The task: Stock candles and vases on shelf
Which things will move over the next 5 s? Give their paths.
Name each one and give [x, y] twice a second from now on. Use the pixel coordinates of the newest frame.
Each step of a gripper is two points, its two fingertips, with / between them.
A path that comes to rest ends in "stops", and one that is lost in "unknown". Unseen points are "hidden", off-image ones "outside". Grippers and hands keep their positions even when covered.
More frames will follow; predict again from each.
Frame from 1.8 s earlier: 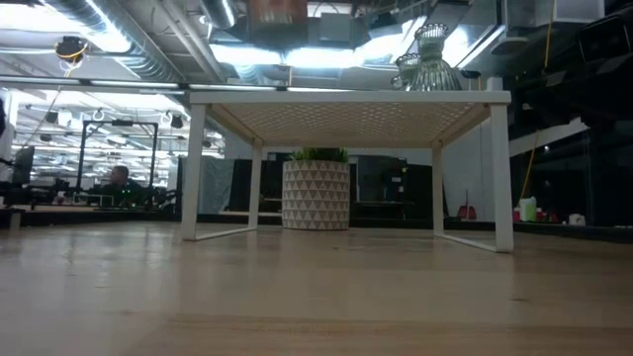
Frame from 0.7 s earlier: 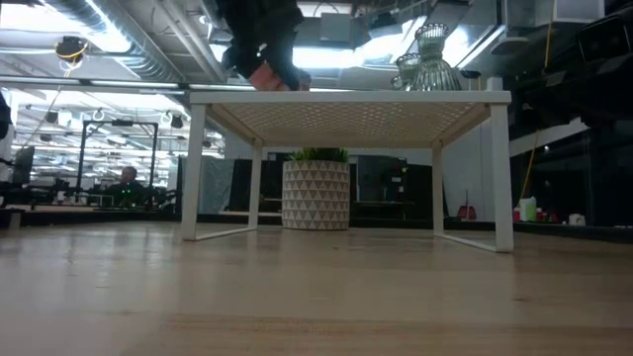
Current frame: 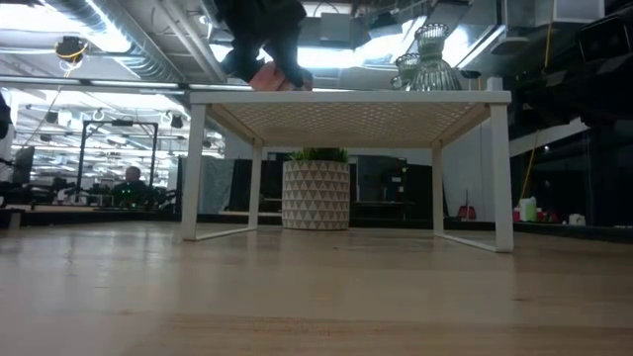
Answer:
robot's left gripper: [277, 99]/[300, 87] [272, 79]/[296, 63] [237, 51]/[251, 23] [129, 36]/outside outside outside outside outside outside outside outside

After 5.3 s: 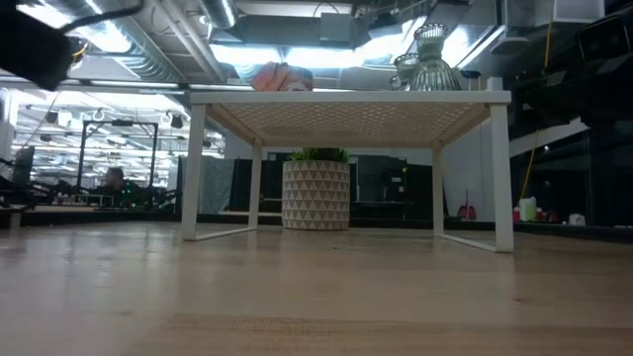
ribbed silver candle jar with orange tag: hidden [18, 169] [13, 171] [4, 175] [2, 176] [2, 176] [2, 176] [2, 176] [2, 176] [6, 162] [19, 121]
robot's left gripper: outside [35, 208]/outside [41, 215]/[14, 174] [10, 207]/outside [8, 124]/outside outside outside outside outside outside [0, 160]/outside

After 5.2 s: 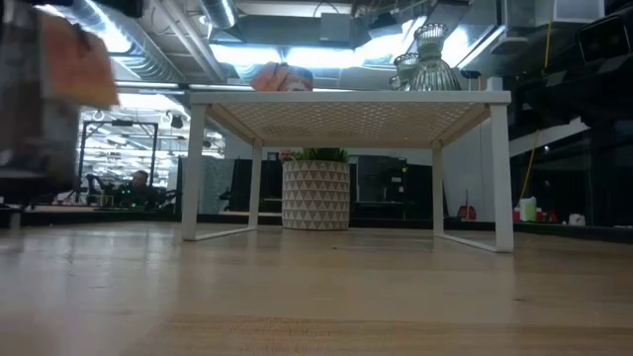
ribbed silver candle jar with orange tag: [24, 105] [114, 36] [226, 21] [278, 28] [267, 45] [259, 44] [258, 47] [260, 54] [262, 61] [263, 65] [265, 66]
robot's left gripper: [37, 137]/outside [169, 57]/outside [268, 18]/outside [276, 47]/[303, 14] [260, 65]/[282, 35] [259, 63]/[269, 37] [264, 64]/[265, 51] [265, 74]/[265, 61] [270, 79]/[271, 69] [268, 84]/[271, 67] [281, 48]/[287, 29]

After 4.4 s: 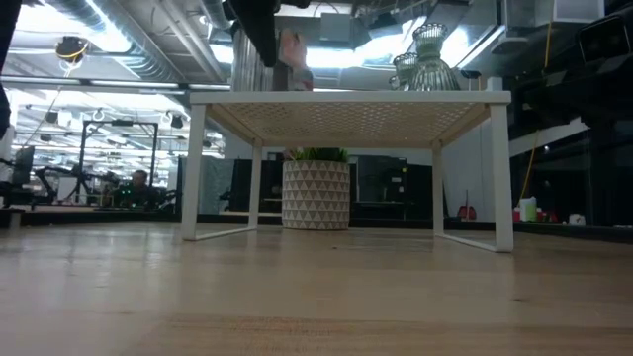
robot's left gripper: [269, 85]/[271, 67] [277, 57]/[282, 38] outside outside outside [611, 6]/outside outside outside outside outside outside

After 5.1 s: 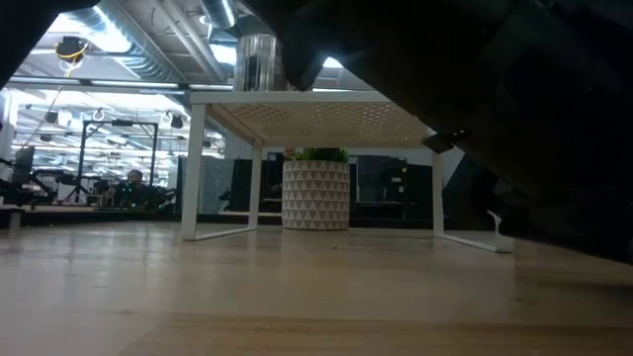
dark patterned candle tin: hidden [619, 162] [550, 47] [424, 12] [367, 44] [352, 72] [349, 74] [342, 78] [336, 82] stops
robot's left gripper: outside [631, 163]/outside [516, 60]/[622, 43] [394, 29]/[453, 21] [341, 67]/[387, 70] [330, 84]/[372, 90] [327, 81]/[372, 88] [325, 57]/[373, 65] [337, 9]/[384, 7] [343, 33]/[348, 37] [329, 78]/[329, 78]

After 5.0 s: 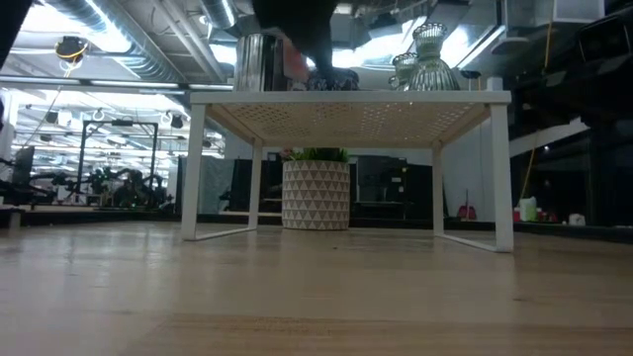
dark patterned candle tin: [333, 84] [336, 86] [346, 92] [346, 94] stops
robot's left gripper: [329, 78]/[329, 78] [314, 87]/[314, 87] [316, 100]/[316, 100] [349, 89]/[349, 89] [349, 97]/[349, 97] [404, 40]/[405, 41] outside outside outside outside outside
robot's right gripper: [553, 94]/[530, 99] [553, 94]/[530, 99] [553, 94]/[530, 99] [553, 94]/[530, 99] [553, 94]/[530, 99] [553, 94]/[530, 99] [553, 94]/[530, 99] [553, 94]/[530, 99] [552, 85]/[530, 91] [580, 46]/[558, 70] [544, 21]/[528, 49]

